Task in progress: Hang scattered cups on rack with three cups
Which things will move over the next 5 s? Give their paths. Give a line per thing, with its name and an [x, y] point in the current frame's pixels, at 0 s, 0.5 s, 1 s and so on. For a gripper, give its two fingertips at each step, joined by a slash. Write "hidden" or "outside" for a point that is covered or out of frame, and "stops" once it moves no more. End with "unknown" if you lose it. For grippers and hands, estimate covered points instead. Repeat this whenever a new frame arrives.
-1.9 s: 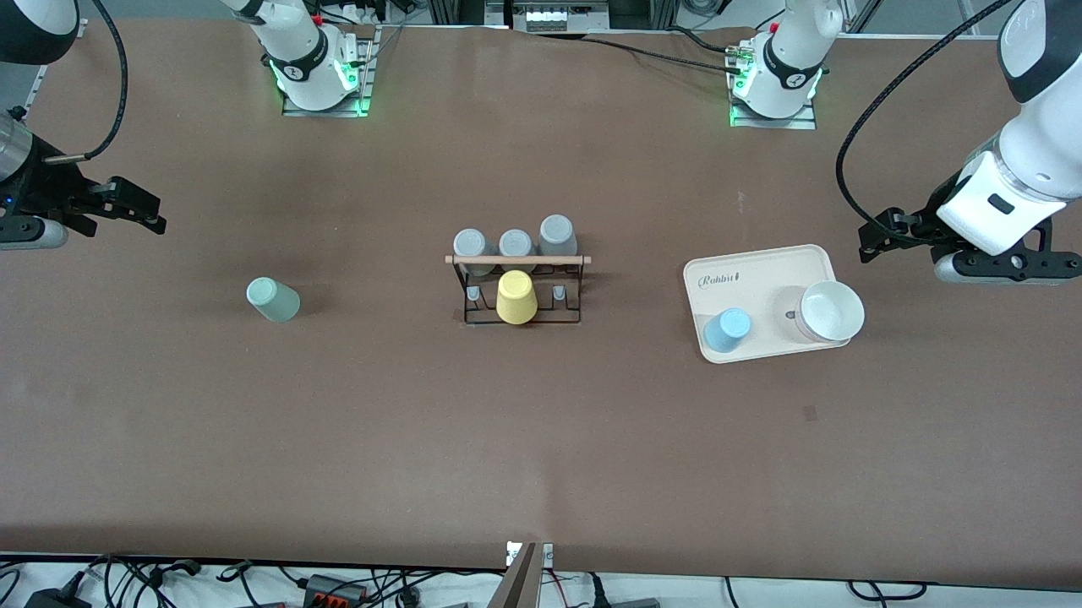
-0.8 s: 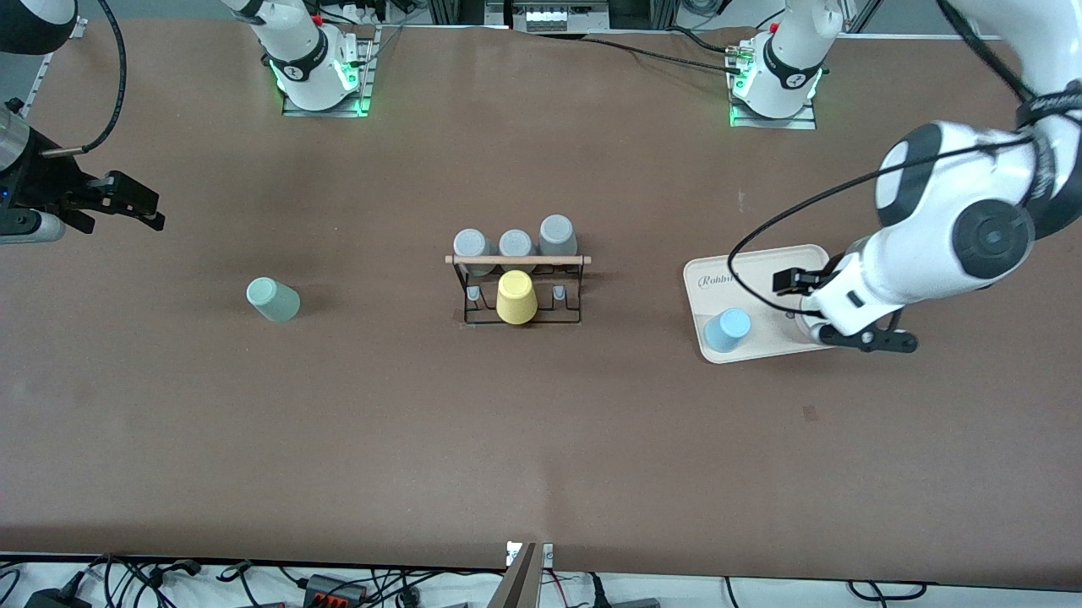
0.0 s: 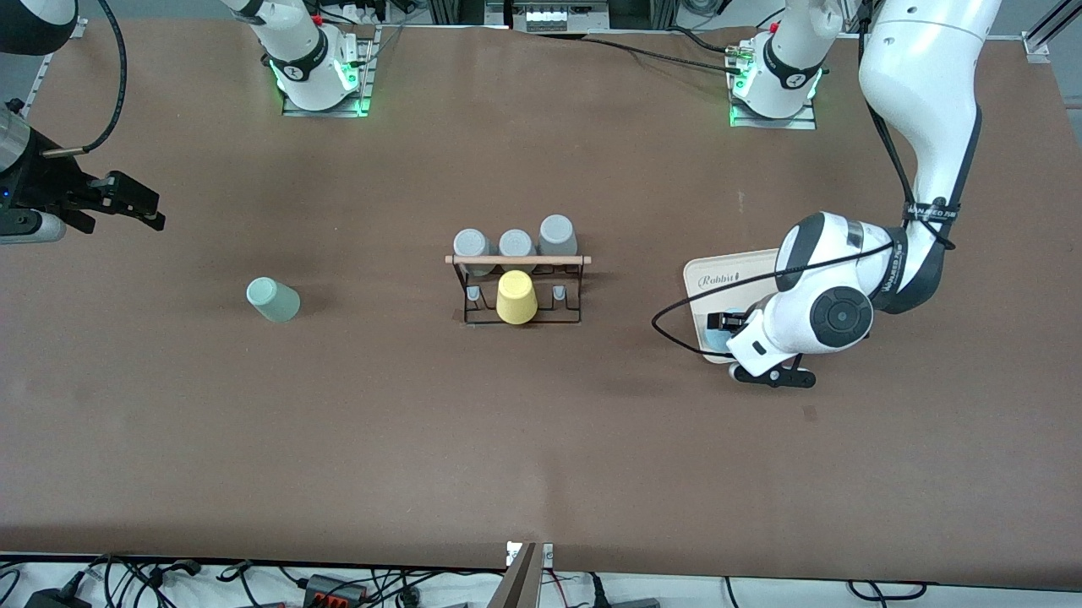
light blue cup: [729, 329] [729, 329] [729, 329] [725, 330] [719, 331] [687, 323] [623, 305] [589, 288] [565, 283] [569, 292] [563, 300]
robot's left gripper: [717, 323]/[765, 328] [716, 329]/[762, 332] [713, 327]/[758, 331] [719, 327]/[749, 329] [716, 328]/[747, 331] [678, 317]/[711, 319] [612, 308]/[644, 300] [580, 291]/[612, 279] [558, 286]/[589, 273] [560, 296]/[591, 284] [556, 304]/[592, 292]

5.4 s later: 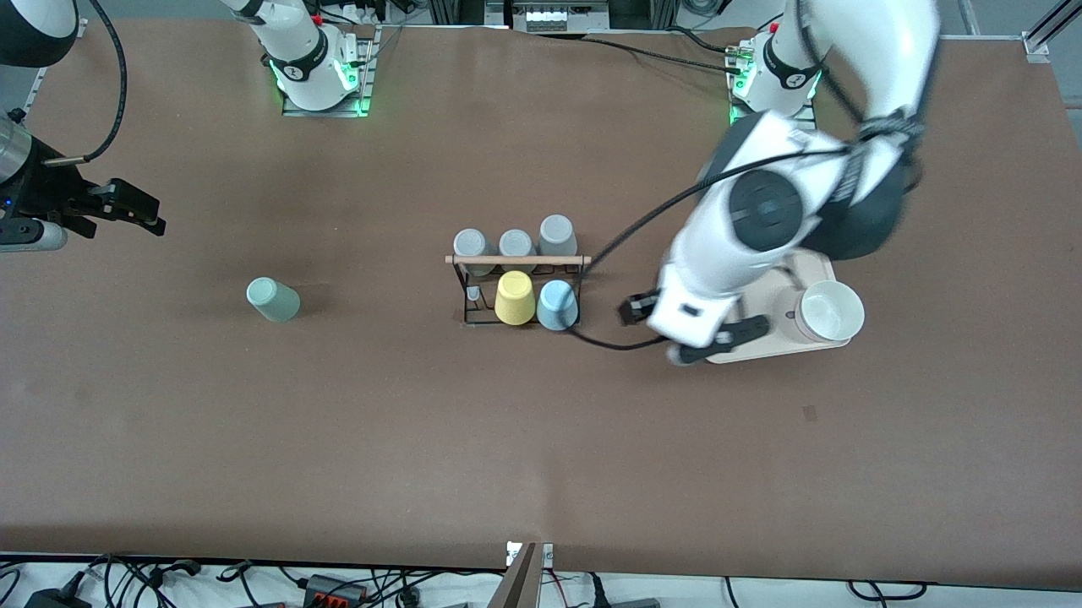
pale green cup: [274, 299] [274, 299] [274, 299] [274, 299] [274, 299] [274, 299] [272, 299] [270, 300] [338, 300] [423, 294] [460, 294]
robot's left gripper: [634, 317]/[687, 298] [795, 298]/[857, 279] [852, 262]/[922, 256] [864, 234]/[933, 227] [859, 241]/[926, 239] [858, 250]/[924, 245] stops
robot's right gripper: [96, 232]/[160, 230] [131, 255]/[190, 253] [182, 292]/[234, 291] [215, 292]/[262, 290] [235, 301]/[279, 300] [245, 297]/[289, 296] [246, 296]/[288, 296] [242, 295]/[274, 295] [309, 294]/[348, 292] [406, 276]/[444, 278] [436, 280]/[472, 285]

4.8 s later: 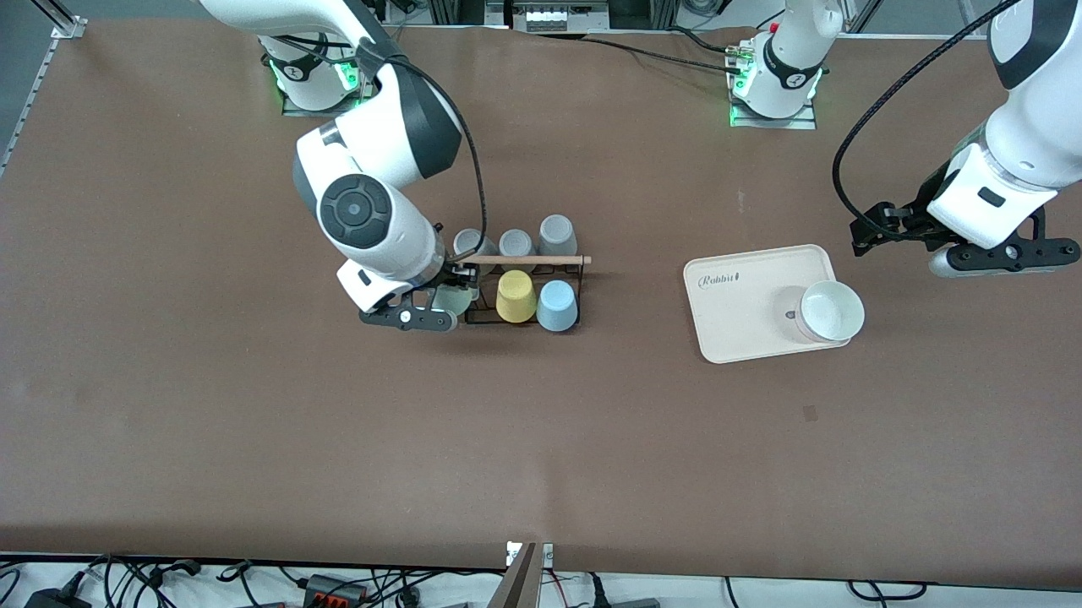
pale green cup: [450, 294] [466, 295] [473, 296] stops
robot's right gripper: [424, 280]/[461, 284] [439, 282]/[475, 287] [451, 281]/[486, 287] [454, 287]/[487, 294] [425, 298]/[475, 309] [328, 307]/[382, 324] [159, 333]/[222, 338] [40, 298]/[110, 299] [70, 282]/[139, 280] [91, 246]/[156, 244] [97, 246]/[163, 243]

